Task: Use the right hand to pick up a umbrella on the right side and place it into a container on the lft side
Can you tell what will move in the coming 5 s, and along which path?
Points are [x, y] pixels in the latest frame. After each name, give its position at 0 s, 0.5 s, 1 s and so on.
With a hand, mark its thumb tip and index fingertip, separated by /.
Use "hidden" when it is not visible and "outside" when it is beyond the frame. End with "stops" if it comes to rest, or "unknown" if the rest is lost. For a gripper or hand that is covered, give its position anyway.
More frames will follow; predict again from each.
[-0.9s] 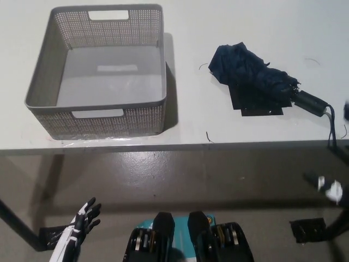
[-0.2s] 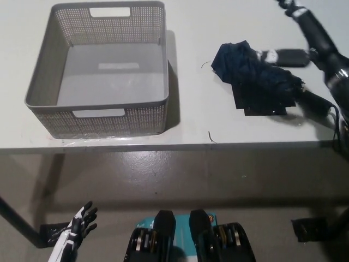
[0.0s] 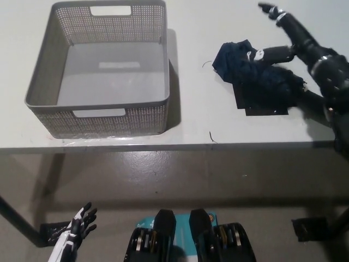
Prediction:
navy folded umbrella: [264, 77] [264, 77] [264, 77] [263, 68] [242, 45] hidden [91, 8] [103, 50] [106, 74] stops
left robot hand: [95, 216]/[91, 203] [94, 226]/[89, 212] [94, 227]/[89, 213] [94, 226]/[89, 213] [94, 226]/[89, 212] [94, 231]/[89, 218] [103, 229]/[98, 216] [112, 218]/[108, 205] [119, 212]/[114, 199] [120, 213]/[116, 200] [120, 217]/[116, 203]
right robot hand: [244, 56]/[258, 4] [256, 100]/[268, 64] [262, 106]/[280, 77] [269, 90]/[282, 66] [234, 61]/[247, 39] [162, 13]/[178, 8] [97, 13]/[115, 2] [98, 42]/[116, 17] [115, 61]/[135, 28] [138, 31]/[167, 6] [190, 125]/[215, 87]

